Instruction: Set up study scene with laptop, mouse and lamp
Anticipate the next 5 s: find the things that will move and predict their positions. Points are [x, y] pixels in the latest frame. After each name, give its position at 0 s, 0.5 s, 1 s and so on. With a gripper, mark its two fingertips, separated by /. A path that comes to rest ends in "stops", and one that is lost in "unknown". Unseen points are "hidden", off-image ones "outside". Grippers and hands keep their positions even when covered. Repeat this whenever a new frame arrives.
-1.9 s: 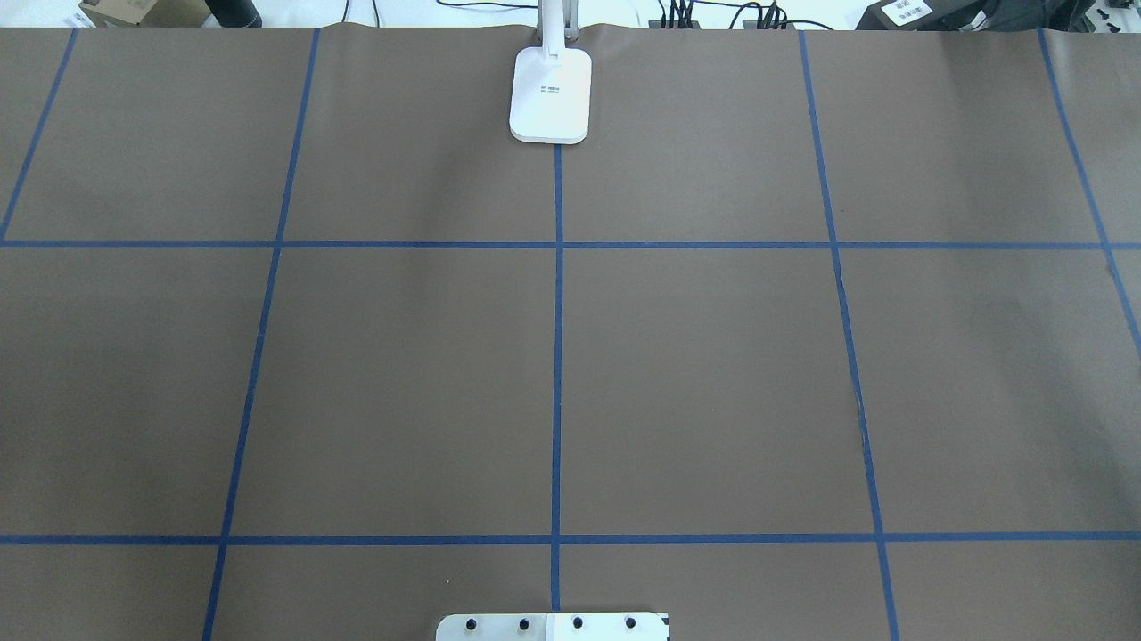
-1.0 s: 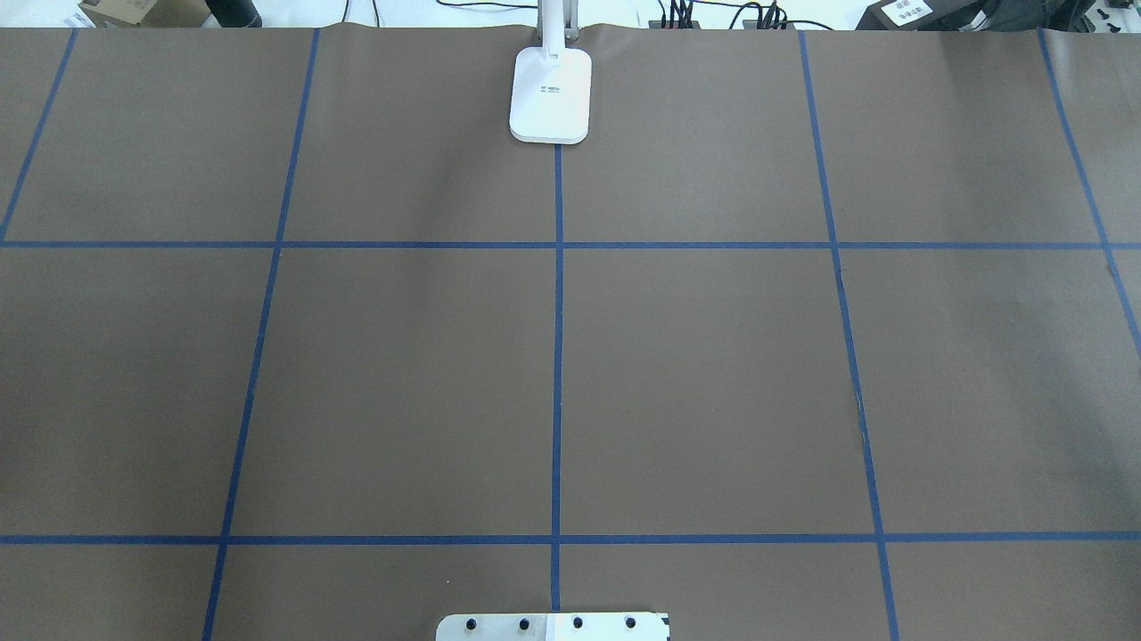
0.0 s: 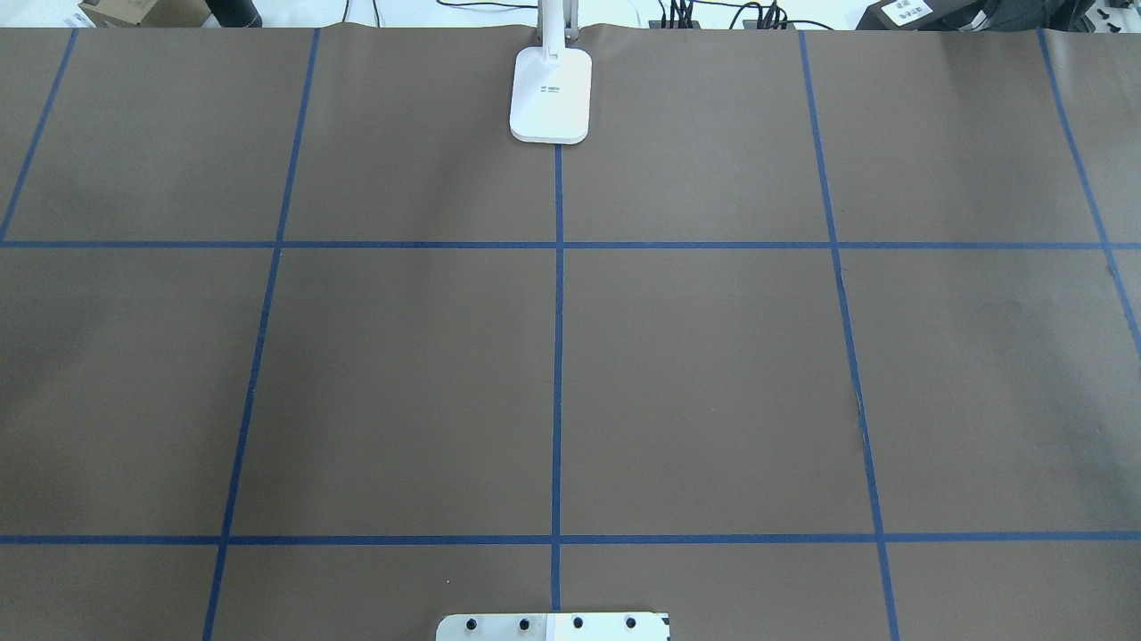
grey open laptop: hidden hidden [54, 174] [207, 172] [357, 180] [481, 225] [509, 230] [537, 234] [562, 238] stops
robot's left gripper: outside outside outside [85, 13]/[87, 8] [281, 50]/[282, 45] [435, 115]/[435, 110] [499, 138]/[499, 134] [540, 130]/[540, 126] [558, 125]/[558, 122] stops

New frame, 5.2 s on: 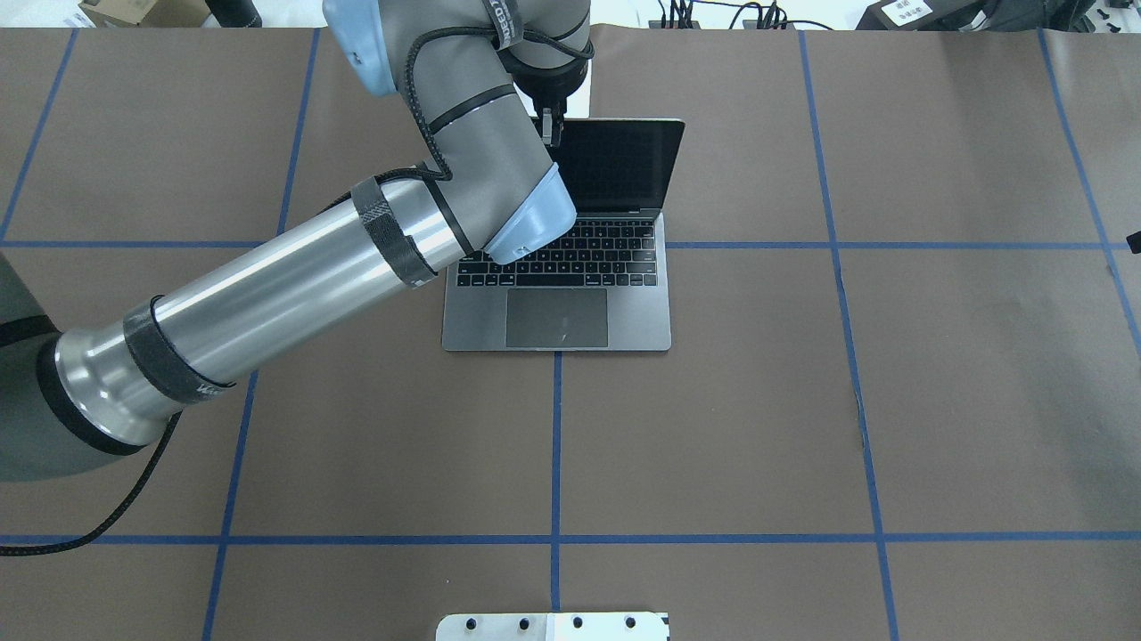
robot's left gripper: [550, 130]/[550, 126] [549, 134]/[550, 120] [541, 149]/[548, 90] [442, 197]/[463, 124] [336, 253]/[393, 184] [305, 258]/[380, 212] [303, 243]/[379, 198] [301, 228]/[378, 182] [303, 218]/[380, 172] stops
robot's right gripper: [1132, 244]/outside [1133, 245]/outside [1132, 244]/outside [1130, 244]/outside outside outside outside outside outside outside outside

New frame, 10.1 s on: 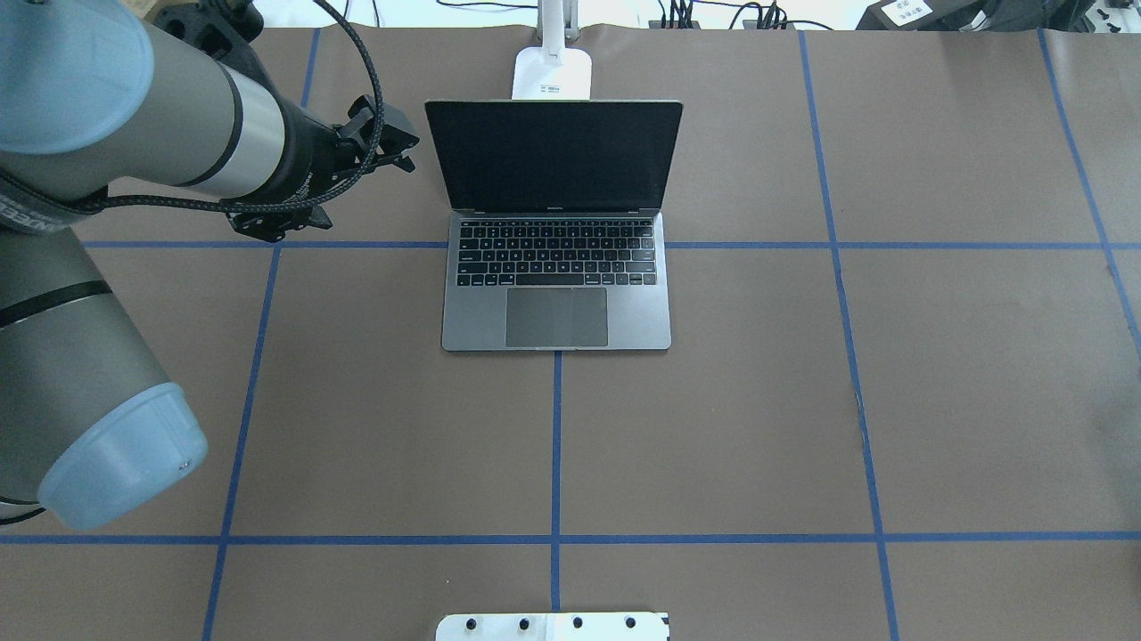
black mouse pad: hidden hidden hidden hidden hidden hidden hidden [1070, 362] [1009, 320] [941, 312] [873, 309]
robot's right gripper: outside outside outside outside outside outside [1129, 455]/[1129, 455] [1091, 336]/[1091, 336] [1007, 289]/[1007, 289] [896, 293]/[897, 294] [826, 287]/[827, 287]

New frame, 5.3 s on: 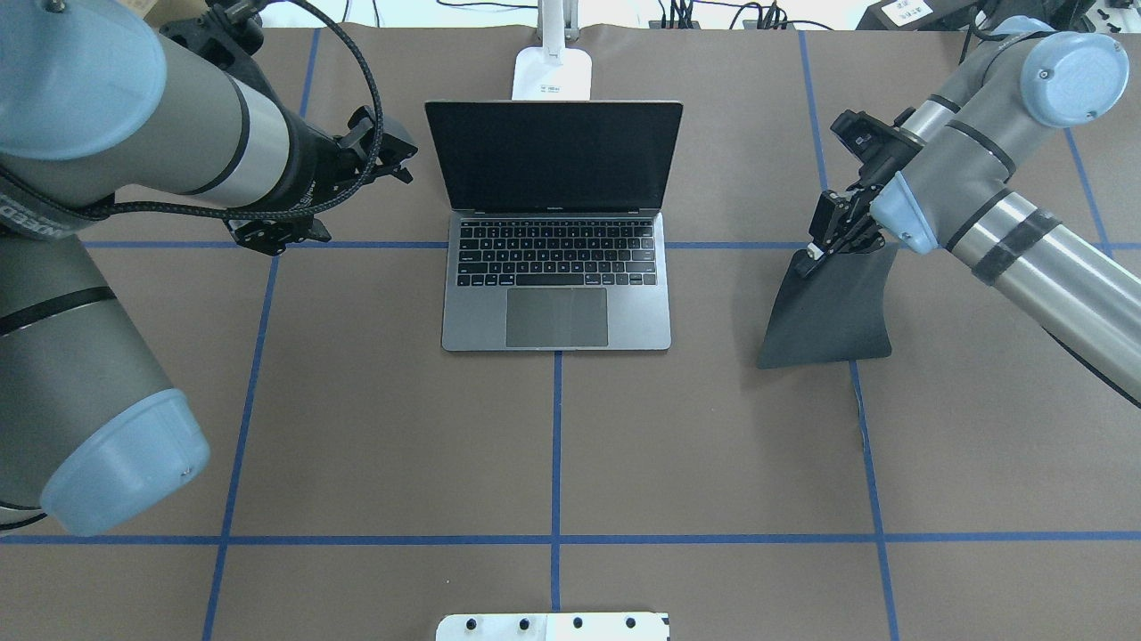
black mouse pad: [831, 308] [816, 298] [789, 290] [777, 290] stops
robot's left gripper: [326, 229]/[400, 176] [325, 228]/[400, 175] [324, 226]/[399, 173] [324, 224]/[399, 171] [322, 224]/[397, 172] [296, 229]/[376, 189] [206, 251]/[294, 236] [89, 314]/[180, 325] outside/[72, 405] outside outside
robot's right gripper: [799, 273]/[800, 273] [781, 259]/[782, 259] [747, 244]/[751, 248] [715, 209]/[737, 233] [743, 167]/[767, 198] [859, 183]/[891, 209] [988, 186]/[1033, 200] [1094, 190]/outside [1118, 203]/outside [1127, 206]/outside [1130, 206]/outside

